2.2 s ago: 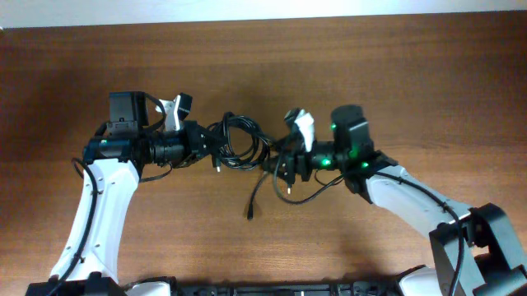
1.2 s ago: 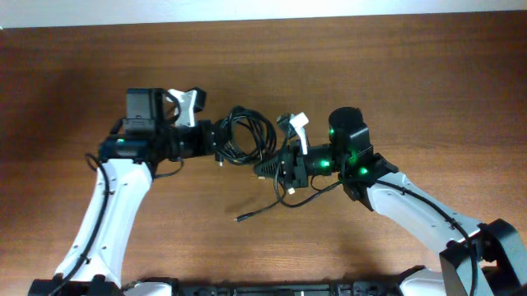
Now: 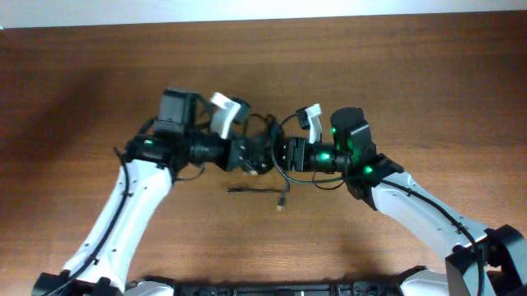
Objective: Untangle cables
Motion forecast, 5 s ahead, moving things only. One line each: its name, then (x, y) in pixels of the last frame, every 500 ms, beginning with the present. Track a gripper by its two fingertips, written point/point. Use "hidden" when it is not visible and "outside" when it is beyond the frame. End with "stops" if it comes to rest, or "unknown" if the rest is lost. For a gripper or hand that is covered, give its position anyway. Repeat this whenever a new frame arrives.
long coiled black cable: (259, 153) (250, 155) (271, 167) (271, 143) (269, 138) (268, 137) (268, 139) (268, 139) (268, 140) (266, 140) (266, 147)
short black cable: (258, 144) (249, 148) (269, 157) (271, 132) (270, 128) (270, 127) (271, 130) (271, 130) (270, 131) (268, 131) (268, 138)
robot's left gripper: (261, 147)/(262, 147) (239, 149)/(240, 150) (263, 157)/(264, 158) (245, 148)/(259, 147) (232, 157)/(256, 143) (238, 151)/(256, 139) (230, 150)/(251, 132) (253, 148)/(256, 145) (248, 149)/(266, 137) (258, 144)/(258, 143) (233, 142)/(234, 142)
robot's right gripper: (263, 153)/(274, 153) (284, 151)/(297, 137) (276, 158)/(276, 157) (275, 137)/(275, 137) (274, 132)/(274, 132) (273, 133)/(273, 133) (274, 136)/(274, 136) (272, 139)/(272, 139) (272, 133)/(273, 134) (269, 133)/(271, 135) (291, 129)/(303, 123)

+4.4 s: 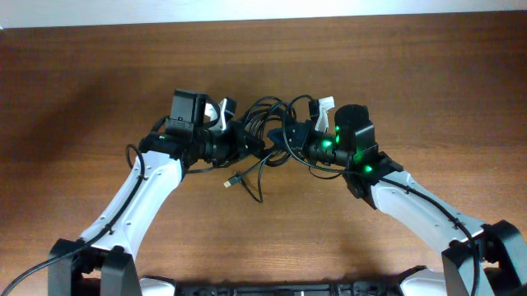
long coiled black cable: (266, 138) (266, 145) (267, 152) (267, 157) (268, 154) (269, 151) (272, 152) (277, 157) (283, 162) (268, 161) (266, 161)
short black cable: (268, 129) (268, 136) (269, 144) (269, 149) (271, 146) (272, 144) (274, 142) (280, 142) (286, 148) (270, 147) (268, 145)
robot's left gripper: (259, 144)/(260, 144) (228, 140)/(229, 139) (250, 157)/(251, 156) (255, 161)/(256, 161) (265, 163)/(266, 163) (268, 163)/(269, 163) (260, 152)/(260, 152) (270, 160)/(271, 160) (276, 165)/(277, 165) (265, 161)/(266, 161) (256, 156)/(256, 157)
robot's right gripper: (270, 135)/(270, 135) (293, 127)/(304, 125) (279, 131)/(295, 121) (284, 132)/(304, 124) (286, 117)/(314, 107) (339, 108)/(370, 110) (308, 131)/(325, 122) (293, 122)/(306, 113) (297, 117)/(303, 113) (306, 125)/(312, 118) (303, 136)/(308, 124)

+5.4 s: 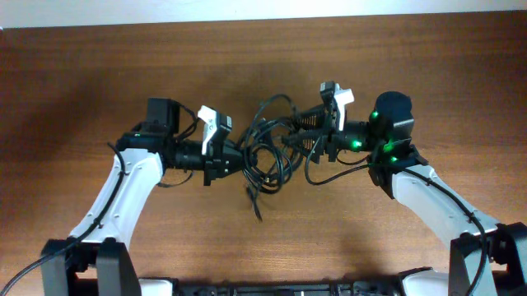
long coiled black cable: (269, 160) (271, 168) (265, 174) (242, 163) (240, 150) (257, 146) (269, 144) (262, 150) (267, 149) (259, 152) (250, 155)
short black cable: (270, 143) (275, 150) (271, 153) (243, 149) (241, 140) (256, 136) (266, 135) (259, 141) (263, 139) (252, 139) (241, 138)
robot's left gripper: (255, 157)/(255, 158) (258, 165)/(258, 166) (254, 177)/(254, 178) (228, 166)/(228, 167) (218, 146)/(218, 146) (250, 145)/(250, 145) (264, 139)/(265, 139) (239, 150)/(240, 150) (255, 145)/(256, 145) (253, 146)/(254, 146) (235, 158)/(236, 158)
robot's right gripper: (284, 140)/(288, 120) (286, 130)/(286, 129) (323, 107)/(323, 107) (319, 116)/(336, 114) (278, 141)/(283, 125) (264, 152)/(280, 140) (263, 159)/(272, 147) (291, 137)/(291, 136) (270, 158)/(272, 148) (254, 164)/(254, 164) (319, 110)/(319, 110)

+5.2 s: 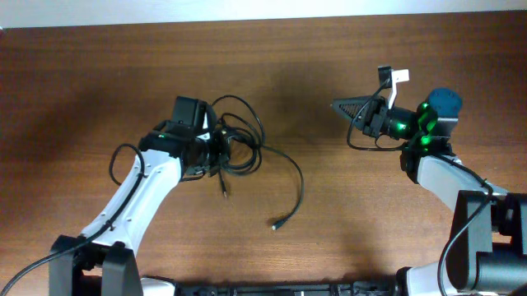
long coiled black cable: (247, 156) (269, 165) (267, 167) (255, 166) (241, 166) (259, 167) (279, 172) (282, 183) (272, 177) (274, 173) (281, 173)
short black cable: (237, 138) (260, 156) (260, 158) (246, 157) (230, 157) (252, 161) (276, 166) (280, 171) (271, 166) (272, 165) (283, 163)
robot's left gripper: (221, 155)/(222, 154) (252, 152)/(253, 153) (245, 152)/(246, 152) (245, 151)/(246, 151) (222, 157)/(223, 157) (242, 150)/(243, 150) (264, 165)/(264, 165) (271, 174)/(271, 174) (253, 168)/(253, 169) (257, 159)/(257, 160) (271, 167)/(272, 167)
robot's right gripper: (333, 105)/(333, 105) (281, 140)/(285, 135) (275, 141)/(279, 141) (260, 152)/(262, 152) (297, 109)/(298, 109) (300, 128)/(303, 128) (289, 131)/(295, 124) (319, 124)/(333, 122) (346, 107)/(355, 102) (287, 138)/(295, 125) (309, 130)/(332, 126)

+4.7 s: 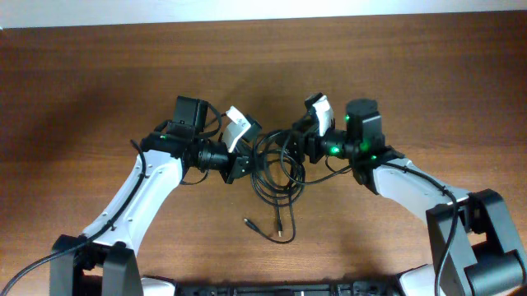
long coiled black cable: (278, 173) (284, 173) (271, 163) (264, 162) (263, 163) (263, 164) (257, 154) (252, 139) (255, 139) (291, 147) (373, 140)
short black cable: (277, 166) (287, 161) (269, 150) (257, 151) (255, 151) (255, 151) (249, 131) (248, 105) (252, 94) (250, 103) (236, 120)
robot's left gripper: (266, 161)/(266, 162) (270, 166)/(271, 166) (253, 134)/(261, 136) (209, 162)/(245, 154) (224, 181)/(237, 174) (231, 187)/(231, 187) (224, 108)/(224, 108) (229, 85)/(229, 85) (255, 84)/(255, 84) (227, 78)/(227, 78) (131, 100)/(131, 100)
robot's right gripper: (278, 139)/(294, 126) (323, 130)/(344, 129) (330, 126)/(345, 125) (328, 133)/(343, 135) (328, 137)/(343, 140) (326, 140)/(344, 145) (296, 158)/(310, 160) (265, 143)/(287, 150) (259, 132)/(278, 139) (288, 153)/(289, 153) (392, 151)/(393, 151)

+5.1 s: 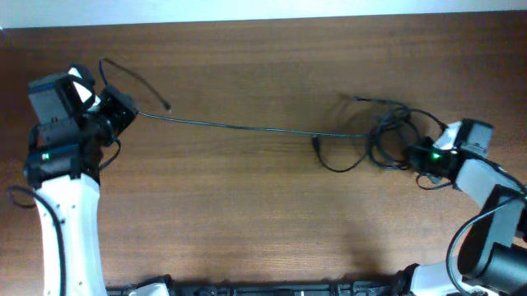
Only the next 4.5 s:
long coiled black cable: (390, 138) (396, 141) (402, 145) (408, 148) (408, 148) (395, 150) (330, 158) (273, 165) stops
short black cable: (233, 123) (179, 106) (124, 89) (70, 72) (71, 71) (73, 71) (73, 74) stops
robot's left gripper: (127, 103)/(127, 103) (59, 127)/(59, 127) (4, 61)/(4, 61) outside (31, 89)/(48, 82) outside (32, 100)/(56, 63) (123, 101)/(157, 78) (205, 146)/(230, 131) (261, 161)/(279, 151)
robot's right gripper: (404, 152)/(405, 152) (428, 158)/(428, 158) (420, 149)/(435, 168) (414, 151)/(434, 178) (413, 152)/(433, 180) (413, 153)/(433, 181) (388, 167)/(388, 167) (301, 160)/(322, 166) (345, 156)/(364, 174) (348, 157)/(370, 175)

